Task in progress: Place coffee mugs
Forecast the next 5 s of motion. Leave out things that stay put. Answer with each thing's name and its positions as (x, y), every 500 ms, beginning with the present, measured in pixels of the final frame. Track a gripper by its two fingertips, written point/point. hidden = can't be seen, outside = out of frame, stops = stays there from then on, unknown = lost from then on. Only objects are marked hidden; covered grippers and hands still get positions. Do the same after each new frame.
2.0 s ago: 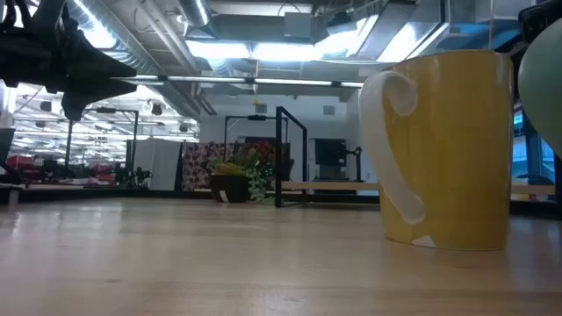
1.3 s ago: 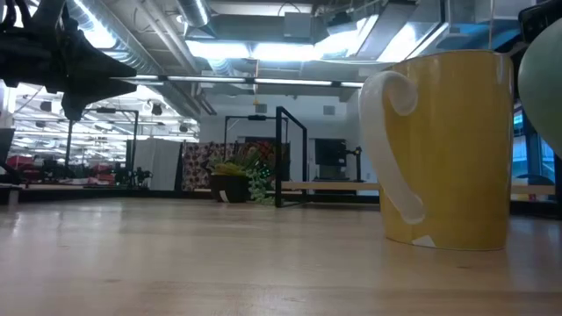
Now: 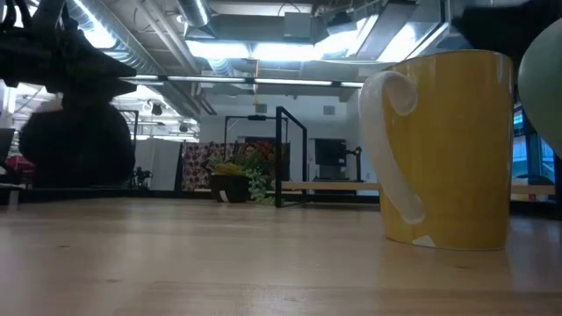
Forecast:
white mug with blue flowers: hidden hidden hidden hidden hidden hidden hidden hidden (538, 146) (465, 138) (372, 130)
robot's left gripper: (138, 86)/(139, 73) (139, 79)/(139, 64) (130, 3)/outside outside outside stops
robot's right gripper: outside outside outside outside outside outside outside outside (542, 87)/(542, 88) (428, 78)/(428, 78) (367, 95)/(367, 95)

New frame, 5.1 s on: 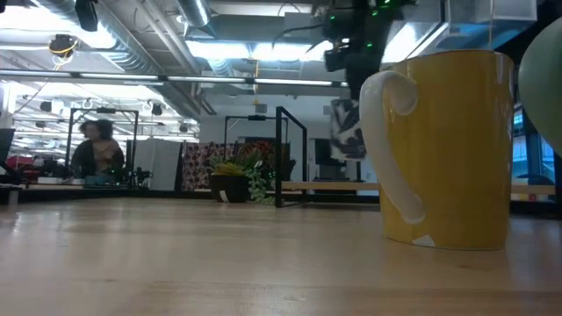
white mug with blue flowers: (354, 129) (336, 148) (331, 153) (330, 154) (325, 154) stops
robot's right gripper: (357, 98)/(357, 98) (344, 120)/(344, 120) (340, 124)/(340, 124) (339, 124)/(339, 124) (330, 126)/(330, 126) (330, 125)/(331, 125) (330, 130)/(331, 130) (331, 130)/(333, 131) (330, 112)/(334, 114) (374, 56)/(369, 62) (450, 43)/(424, 59)

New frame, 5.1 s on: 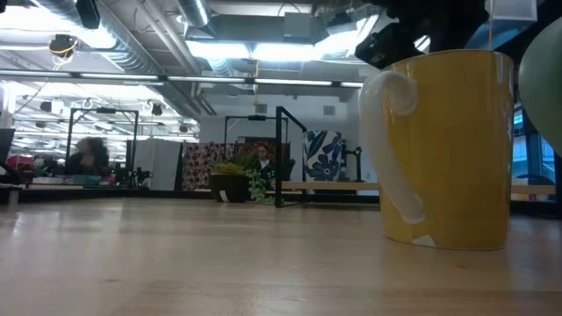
yellow mug with white handle: (443, 149) (443, 149) (440, 150) (400, 128) (356, 117) (331, 130) (328, 139) (326, 144) stops
robot's right gripper: (447, 38)/(420, 55) (442, 35)/(413, 51) (448, 74)/(419, 86) (436, 84)/(435, 85) (348, 81)/(348, 81) (348, 98)/(348, 98) (343, 108)/(343, 108) (345, 111)/(345, 111) (340, 109)/(343, 110) (337, 106)/(343, 109) (320, 67)/(322, 70)

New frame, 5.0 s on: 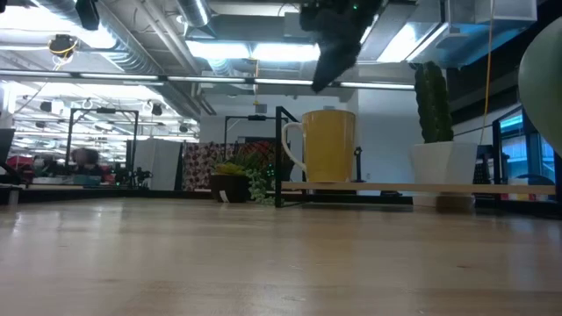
robot's right gripper: (320, 67)/(322, 70) (340, 80)/(340, 80) (340, 83)/(339, 83) (339, 86)/(336, 84) (339, 100)/(337, 100) (337, 101)/(337, 101) (329, 100)/(329, 100) (319, 100)/(319, 100) (311, 96)/(314, 97) (309, 60)/(311, 62) outside

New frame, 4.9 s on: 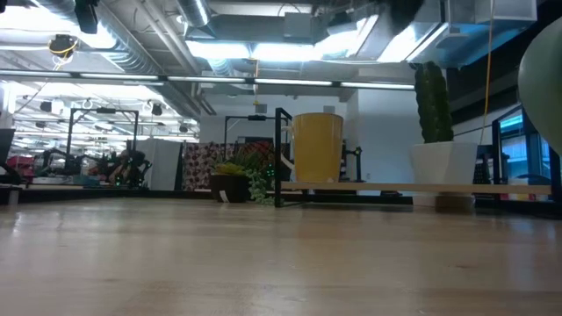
white mug with blue leaves: hidden hidden hidden hidden hidden hidden (404, 119) (387, 141) (385, 154) stops
robot's right gripper: outside/(409, 1) outside outside outside outside outside (414, 77)/(414, 77) (396, 107)/(396, 107) (394, 121)/(394, 121) stops

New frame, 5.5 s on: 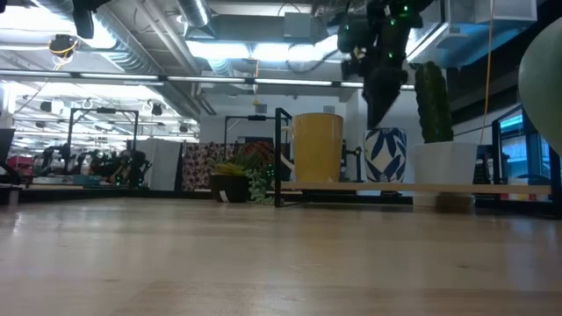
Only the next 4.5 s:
lavender mug: hidden hidden hidden hidden hidden hidden hidden (488, 116) (463, 133) (458, 151)
robot's right gripper: (378, 108)/(376, 110) (405, 35)/(400, 44) outside outside outside outside outside (493, 76)/(493, 76) (470, 95)/(470, 95) (464, 115)/(464, 115)

